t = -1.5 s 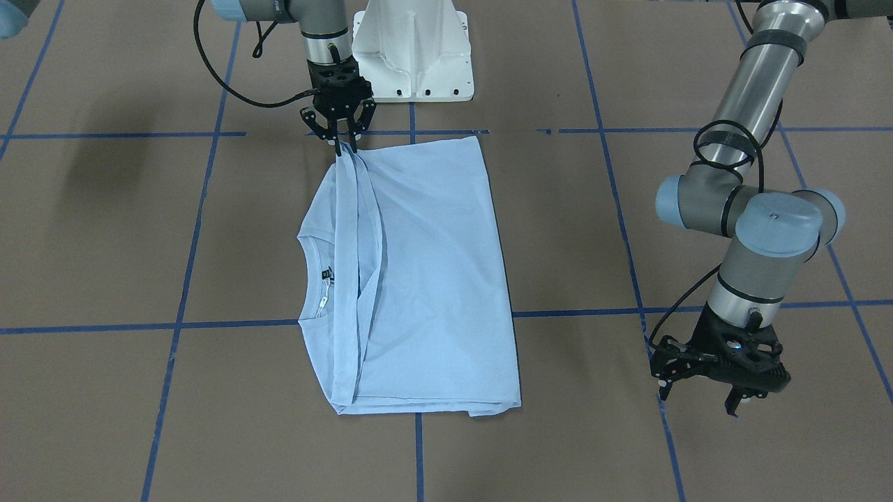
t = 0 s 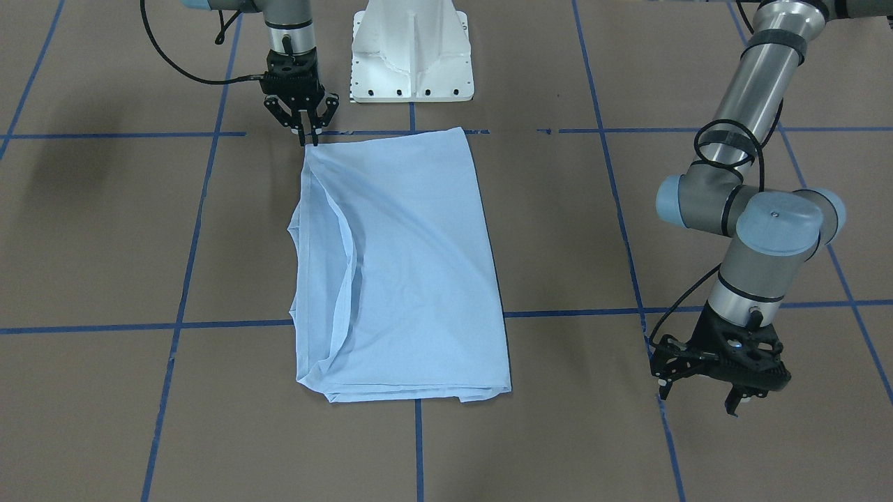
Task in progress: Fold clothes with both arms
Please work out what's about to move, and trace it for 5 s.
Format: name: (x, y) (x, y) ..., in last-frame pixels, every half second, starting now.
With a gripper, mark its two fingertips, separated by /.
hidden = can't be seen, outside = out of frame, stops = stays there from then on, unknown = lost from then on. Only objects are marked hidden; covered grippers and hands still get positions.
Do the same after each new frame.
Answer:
robot's left gripper: (725, 410)/(664, 396) (724, 409)/(663, 396) (723, 408)/(662, 395) (723, 408)/(662, 394) (722, 408)/(662, 394) (724, 406)/(663, 393) (724, 405)/(664, 391) (723, 404)/(663, 391) (699, 386)/(642, 371) (612, 276)/(566, 261) (536, 169)/(499, 156)
robot's right gripper: (313, 146)/(308, 146) (343, 167)/(300, 169) (357, 219)/(309, 221) (360, 244)/(338, 245) (351, 247)/(350, 247) (335, 252)/(335, 252) (310, 256)/(310, 256) (308, 257)/(300, 257) (329, 254)/(288, 257) (296, 212)/(250, 216) (287, 187)/(250, 188)

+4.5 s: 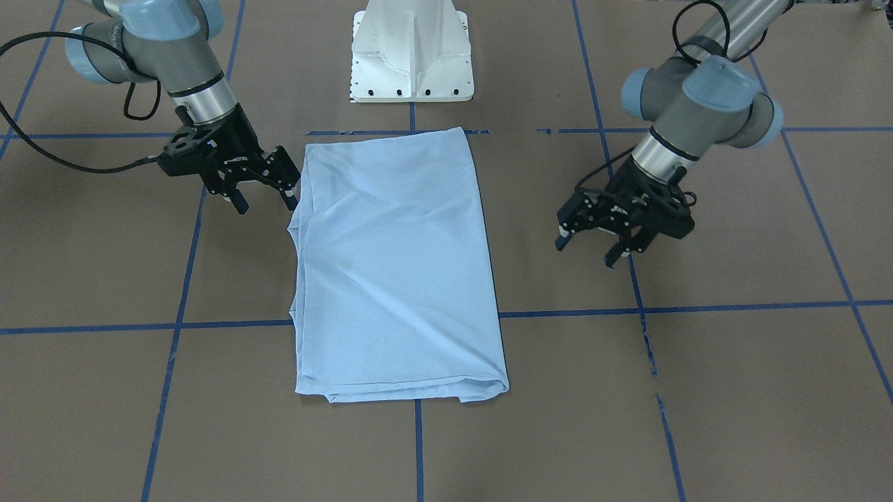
robot's left gripper: (605, 266)/(560, 251) (532, 165)/(496, 153) (483, 143)/(461, 142) (468, 145)/(447, 146) (465, 146)/(444, 147) (464, 145)/(443, 146) (459, 145)/(446, 145) (452, 144)/(452, 144) stops
robot's right gripper: (294, 209)/(249, 213) (288, 187)/(251, 188) (291, 188)/(257, 187) (292, 189)/(258, 188) (293, 188)/(259, 188) (295, 188)/(261, 187) (297, 187)/(262, 187) (311, 183)/(281, 180) (351, 168)/(323, 158) (350, 160)/(321, 148) (350, 156)/(321, 144)

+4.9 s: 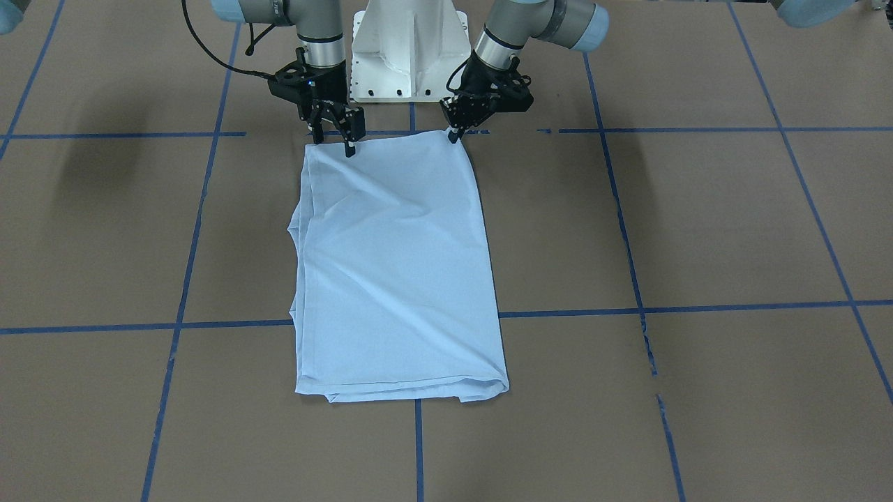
light blue T-shirt: (398, 272) (398, 272) (398, 272) (398, 272) (398, 271) (398, 269) (399, 230) (401, 192) (403, 191) (405, 217) (406, 226)
robot's left gripper: (452, 143)/(451, 143) (452, 143)/(451, 143) (452, 143)/(451, 143) (451, 143)/(451, 143) (451, 142)/(451, 142) (448, 130)/(447, 130) (454, 72)/(454, 72) (465, 46)/(465, 46) (467, 96)/(467, 96) (476, 155)/(475, 155) (485, 213)/(485, 213)
robot's right gripper: (350, 156)/(321, 144) (350, 157)/(321, 145) (352, 160)/(325, 148) (356, 161)/(331, 151) (347, 159)/(343, 157) (348, 154)/(347, 154) (345, 99)/(344, 99) (336, 56)/(335, 56) (348, 114)/(346, 113) (355, 182)/(354, 181) (361, 217)/(360, 217)

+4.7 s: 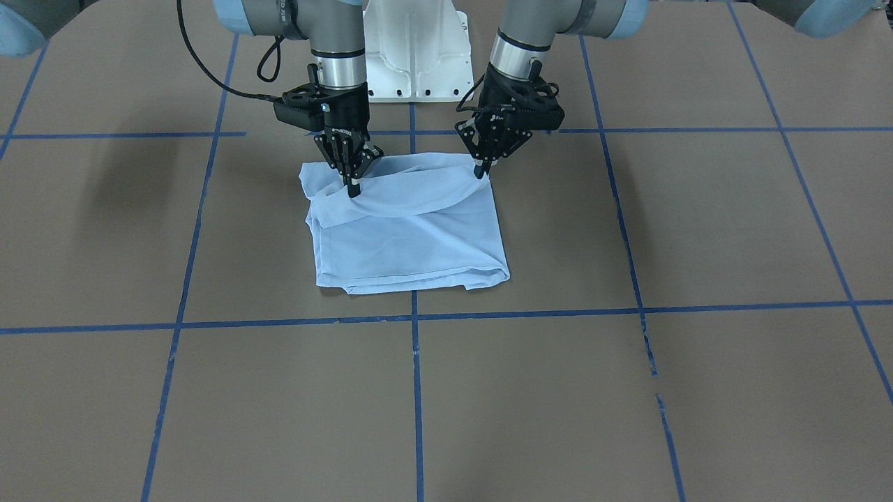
light blue T-shirt: (406, 226) (406, 227) (408, 229) (414, 235) (421, 241) stops
robot's left gripper: (479, 176)/(478, 176) (486, 227)/(486, 227) (487, 241)/(486, 241) (489, 244)/(488, 244) (510, 260)/(503, 261) (536, 257)/(491, 254) stops
robot's right gripper: (354, 196)/(353, 195) (366, 226)/(365, 226) (363, 239)/(361, 238) (362, 254)/(342, 244) (367, 254)/(343, 242) (401, 219)/(357, 207) (408, 220)/(363, 212) (381, 266)/(334, 256) (324, 335)/(272, 323) (363, 313)/(311, 304) (385, 273)/(342, 267)

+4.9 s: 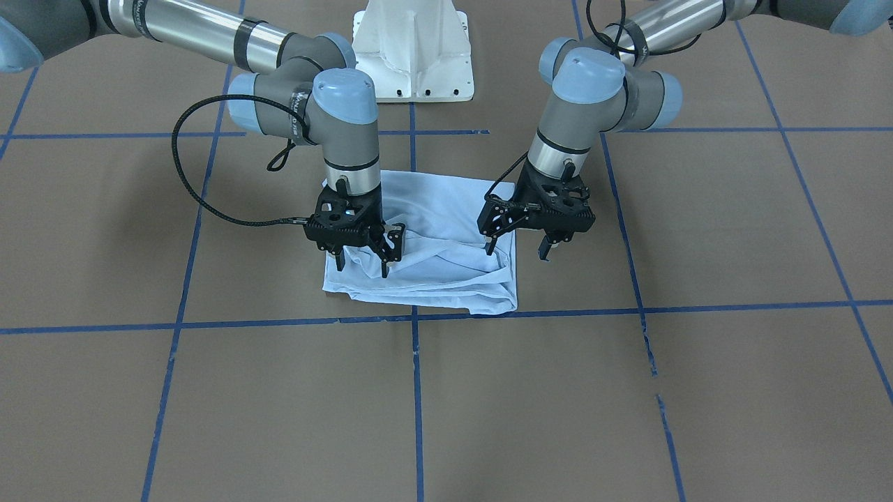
light blue T-shirt: (421, 241) (421, 241) (421, 241) (421, 241) (414, 246) (406, 251) stops
robot's left gripper: (538, 258)/(489, 253) (537, 257)/(489, 253) (537, 257)/(489, 253) (539, 257)/(490, 253) (539, 257)/(490, 253) (540, 257)/(492, 253) (522, 267)/(475, 268) (493, 281)/(473, 284) (482, 282)/(465, 284) stops
robot's right gripper: (386, 275)/(341, 268) (371, 269)/(348, 265) (370, 264)/(346, 260) (361, 261)/(359, 261) (338, 279)/(337, 279) (328, 292)/(316, 290) (331, 302)/(284, 297) (327, 302)/(273, 296) stops

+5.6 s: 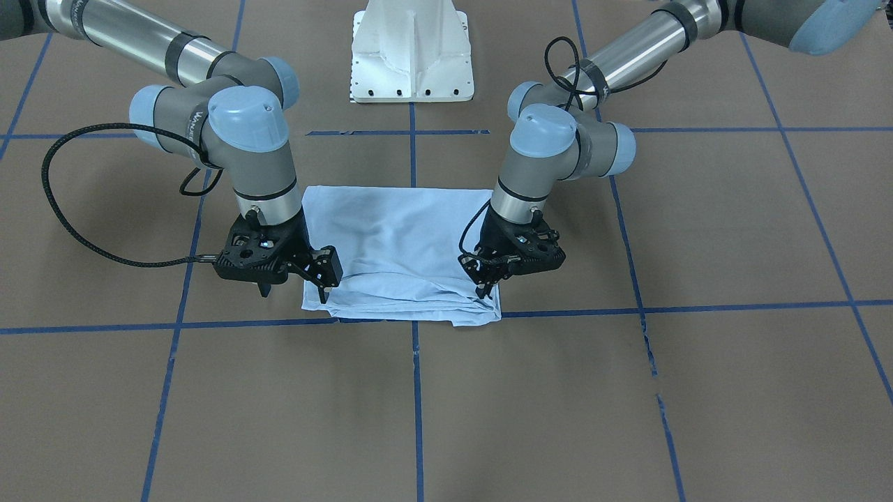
light blue T-shirt: (402, 254) (411, 261) (421, 268) stops
robot's left gripper: (482, 297)/(481, 297) (509, 323)/(509, 323) (514, 316)/(495, 317) (589, 272)/(536, 264) (779, 230)/(712, 215) outside outside outside outside outside outside
robot's right gripper: (323, 300)/(270, 294) (324, 300)/(271, 294) (325, 298)/(272, 293) (265, 301)/(206, 299) (37, 269)/outside outside outside outside outside outside outside

